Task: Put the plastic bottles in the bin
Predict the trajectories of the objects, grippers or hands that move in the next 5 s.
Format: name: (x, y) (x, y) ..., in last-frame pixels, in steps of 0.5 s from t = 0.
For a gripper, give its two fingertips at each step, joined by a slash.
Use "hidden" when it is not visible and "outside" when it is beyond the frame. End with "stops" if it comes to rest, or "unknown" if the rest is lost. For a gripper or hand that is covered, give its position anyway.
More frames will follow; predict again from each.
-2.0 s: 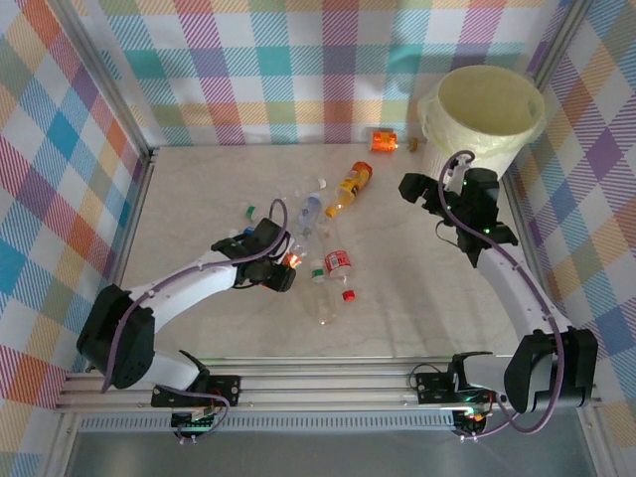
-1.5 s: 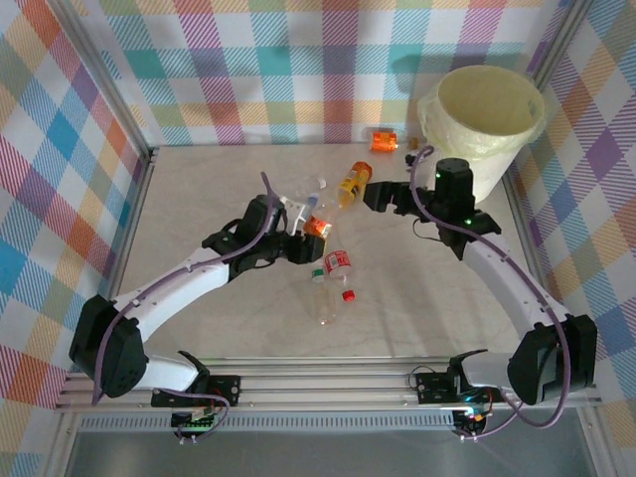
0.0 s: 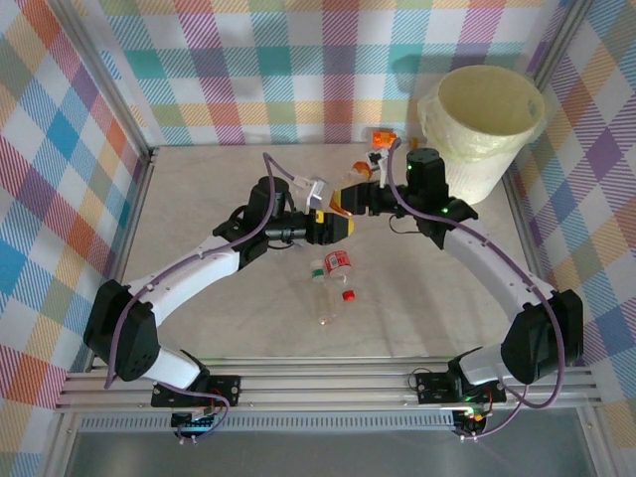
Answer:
clear bottle with orange cap: (340, 204) (363, 190) (399, 137) (448, 71) (475, 76) hidden hidden hidden hidden hidden hidden
robot's left gripper: (337, 222)/(353, 226) (323, 215)/(347, 222) (277, 217)/(309, 217) (242, 229)/(274, 221) (236, 231)/(267, 221) (232, 238)/(263, 225) (229, 248)/(260, 233) (224, 258)/(252, 237) (220, 262)/(243, 236) (221, 258)/(241, 230) (238, 251)/(254, 223)
robot's right gripper: (336, 195)/(346, 192) (357, 182)/(371, 182) (395, 126)/(411, 128) (443, 63)/(458, 70) (480, 58)/(493, 71) (493, 79)/(504, 101) (494, 74)/(508, 101) (480, 68)/(505, 91) (433, 128)/(460, 142) (421, 178)/(447, 189) (421, 179)/(448, 189)

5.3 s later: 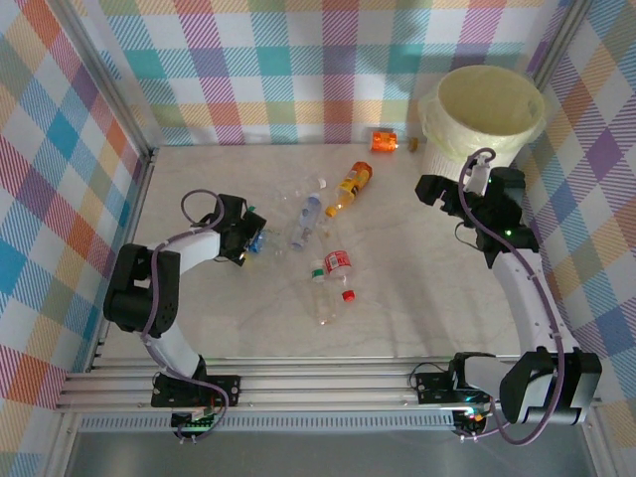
clear bottle with blue label: (259, 242) (260, 232) (262, 222) (266, 214) (287, 206) (309, 198) (319, 196) (328, 195) (359, 171) (402, 133) (443, 80)
robot's left gripper: (245, 251)/(259, 226) (248, 249)/(258, 231) (244, 242)/(255, 225) (266, 218)/(280, 207) (299, 190)/(313, 184) (312, 187)/(324, 182) (317, 189)/(329, 184) (313, 182)/(336, 176) (280, 175)/(308, 168) (237, 213)/(270, 200) (216, 223)/(250, 207)
robot's right gripper: (421, 181)/(448, 189) (420, 181)/(447, 189) (397, 187)/(422, 190) (361, 202)/(384, 198) (323, 226)/(337, 215) (316, 215)/(330, 206) (318, 215)/(325, 212) (324, 213)/(334, 210) (349, 203)/(363, 201) (393, 161)/(410, 161) (433, 96)/(453, 97)

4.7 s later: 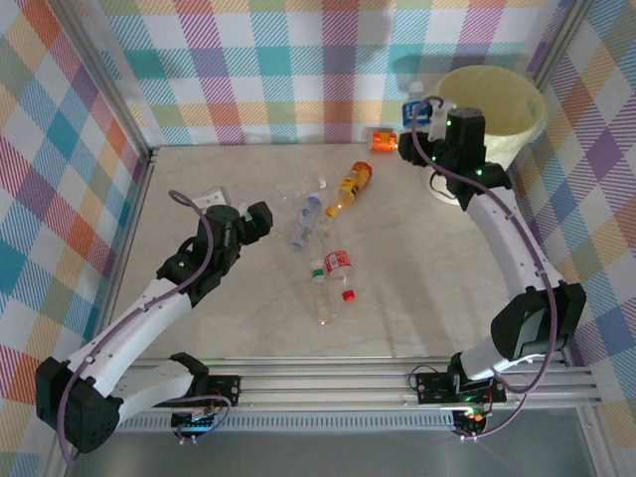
clear bottle with blue label: (416, 120) (455, 68) (494, 81) (524, 92) hidden hidden hidden hidden hidden hidden hidden
cola bottle with red label: (336, 259) (336, 259) (336, 259) (336, 259) (336, 259) (336, 259) (336, 259) (336, 259) (339, 259) (345, 259) (350, 258)
robot's left gripper: (225, 221)/(259, 207) (215, 224)/(248, 208) (211, 229)/(245, 212) (213, 232)/(245, 214) (213, 237)/(245, 218) (213, 240)/(244, 221) (219, 241)/(249, 222) (226, 244)/(255, 225) (227, 245)/(256, 226) (228, 246)/(257, 227) (233, 246)/(261, 227)
robot's right gripper: (405, 138)/(423, 138) (452, 81)/(472, 83) (490, 95)/(510, 98) (512, 103)/(536, 108) (511, 100)/(546, 108) (473, 100)/(513, 107) (390, 154)/(424, 157) (340, 213)/(369, 215) (318, 229)/(346, 226) (321, 239)/(345, 234) (330, 235)/(347, 230)

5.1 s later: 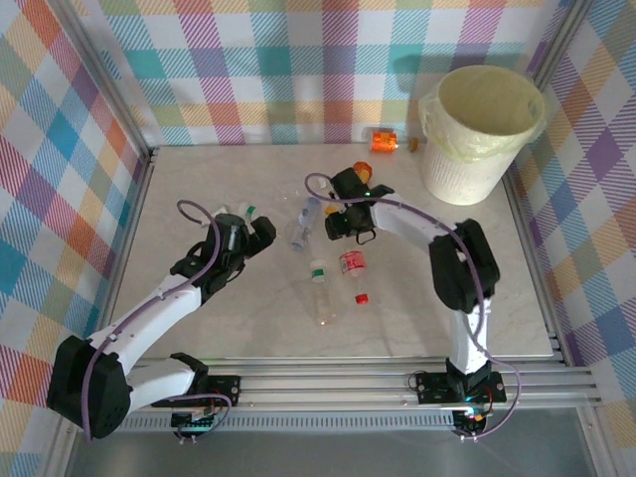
cola bottle with red label: (351, 258) (367, 228) (386, 193) (418, 138) (456, 74) (470, 69) (462, 92) (451, 111) hidden hidden hidden
white bin with yellow liner: (479, 132) (479, 132) (479, 132) (479, 132) (479, 132) (480, 133) (476, 135) (469, 138) stops
robot's left gripper: (237, 244)/(265, 226) (269, 227)/(298, 216) (277, 222)/(306, 214) (279, 221)/(307, 213) (271, 220)/(300, 211) (266, 219)/(296, 209) (264, 224)/(294, 214) (263, 226)/(293, 216) (263, 227)/(293, 216) (259, 228)/(289, 215) (256, 238)/(285, 221)
robot's right gripper: (334, 232)/(351, 226) (343, 198)/(361, 194) (378, 154)/(396, 154) (417, 84)/(437, 85) (467, 18)/(488, 22) (486, 18)/(507, 23) (468, 47)/(486, 50) (443, 76)/(462, 76) (425, 94)/(450, 94) (430, 86)/(461, 87) (419, 125)/(449, 126)

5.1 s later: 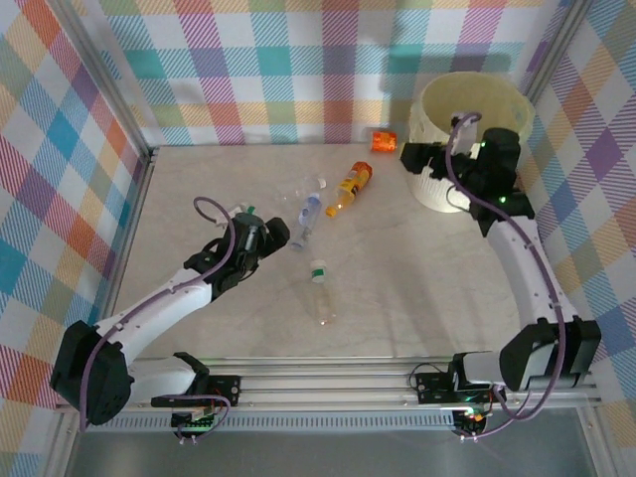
clear bottle with green neck band: (267, 224) (267, 224) (267, 224) (266, 224) (264, 224) (264, 219) (282, 212) (300, 205) (300, 205) (317, 209) (356, 186)
robot's left gripper: (250, 245)/(279, 228) (231, 248)/(260, 226) (243, 222)/(265, 197) (253, 236)/(269, 213) (256, 233)/(265, 218) (253, 224)/(263, 209) (280, 213)/(294, 200) (293, 206)/(306, 193) (296, 205)/(309, 192) (291, 206)/(312, 187) (268, 202)/(296, 181)
robot's right gripper: (403, 146)/(432, 145) (369, 193)/(394, 188) (372, 191)/(398, 185) (375, 193)/(403, 186) (373, 196)/(399, 188) (337, 216)/(361, 211) (317, 219)/(339, 216) (302, 223)/(318, 217) (299, 220)/(310, 215) (313, 222)/(326, 220) (348, 206)/(365, 204)

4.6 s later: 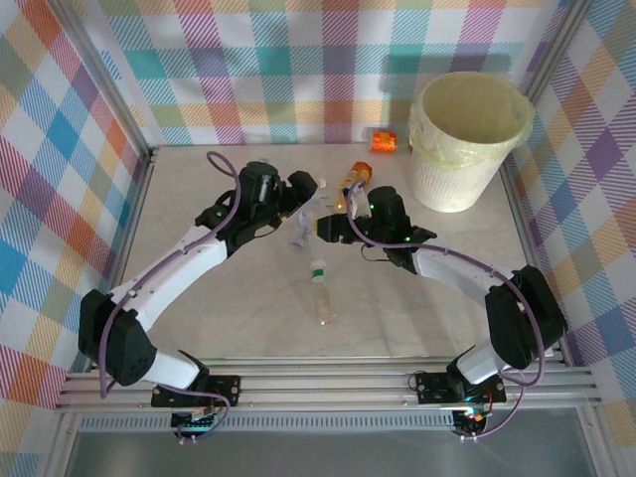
clear bottle with green neck band: (319, 210) (362, 182) (412, 122) (445, 99) (459, 106) (457, 126) stops
slim clear bottle with green label: (322, 293) (322, 293) (322, 293) (322, 293) (322, 293) (322, 293) (322, 293) (322, 293) (322, 293) (322, 293) (336, 270)
robot's left gripper: (289, 204)/(311, 185) (264, 204)/(293, 183) (236, 231)/(267, 209) (229, 242)/(259, 220) (227, 244)/(257, 221) (228, 244)/(258, 222) (237, 244)/(266, 222) (253, 253)/(282, 233) (256, 259)/(284, 238) (246, 262)/(273, 239) (247, 264)/(274, 242)
robot's right gripper: (316, 224)/(330, 221) (353, 200)/(370, 198) (402, 138)/(421, 138) (445, 111)/(463, 116) (449, 106)/(467, 115) (448, 94)/(473, 110) (445, 93)/(473, 109) (403, 151)/(432, 155) (334, 238)/(366, 235) (304, 281)/(337, 273) (316, 293)/(338, 287)

